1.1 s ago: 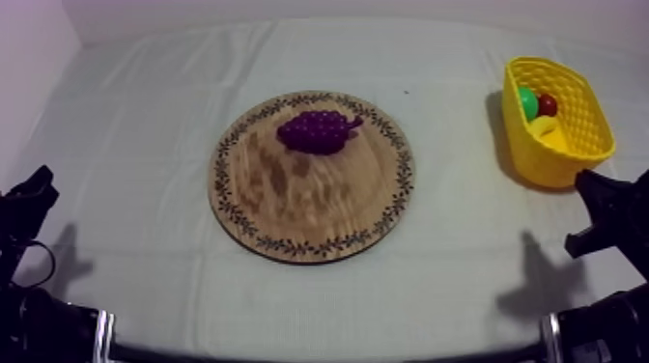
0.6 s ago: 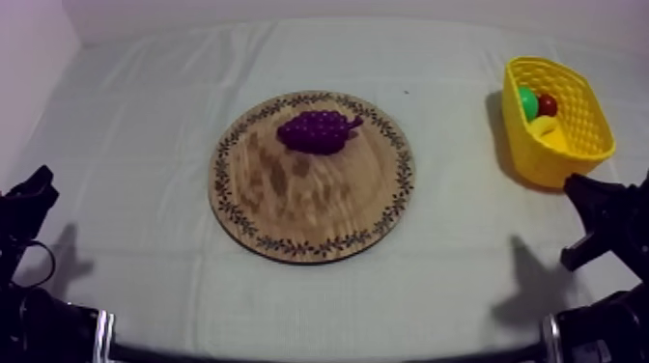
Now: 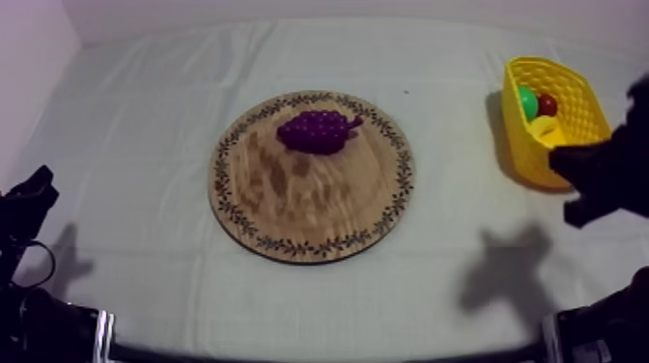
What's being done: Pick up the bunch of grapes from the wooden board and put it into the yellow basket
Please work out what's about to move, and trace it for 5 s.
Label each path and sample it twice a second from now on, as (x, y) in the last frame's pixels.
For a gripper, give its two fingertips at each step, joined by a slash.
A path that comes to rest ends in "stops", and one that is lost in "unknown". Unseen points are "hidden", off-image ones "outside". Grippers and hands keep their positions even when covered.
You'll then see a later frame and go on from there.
purple toy grape bunch: (317, 132) (317, 132) (317, 132) (317, 132) (317, 132) (317, 132) (317, 132) (317, 132) (318, 129) (320, 105) (310, 49)
robot's right gripper: (555, 157)/(556, 156) (480, 68)/(481, 67) (398, 40)/(399, 39) (351, 29)/(351, 27) (342, 47)/(348, 6) (342, 82)/(353, 19) (329, 128)/(338, 72) (325, 148)/(333, 96) (316, 146)/(323, 110) (314, 118)/(323, 82) (307, 62)/(319, 19)

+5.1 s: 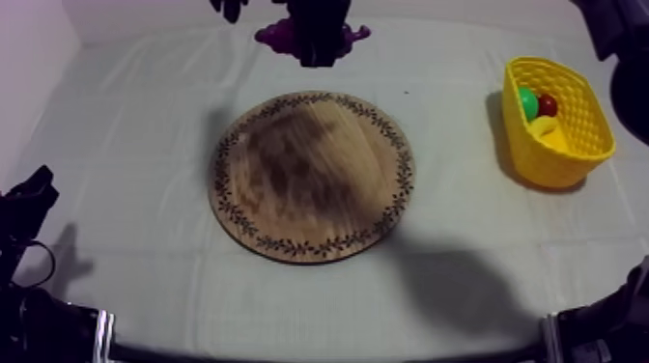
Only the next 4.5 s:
purple toy grape bunch: (308, 38) (407, 30) (506, 22) (572, 64) (562, 107) (561, 132) (559, 139) stops
robot's right gripper: (309, 55)/(321, 12) (376, 31)/outside (497, 36)/(523, 14) (555, 68)/(583, 54) (539, 104)/(572, 92) (539, 90)/(581, 77) (560, 83)/(582, 74) (587, 116)/(589, 115) (579, 172)/(580, 172) (573, 185)/(574, 185)

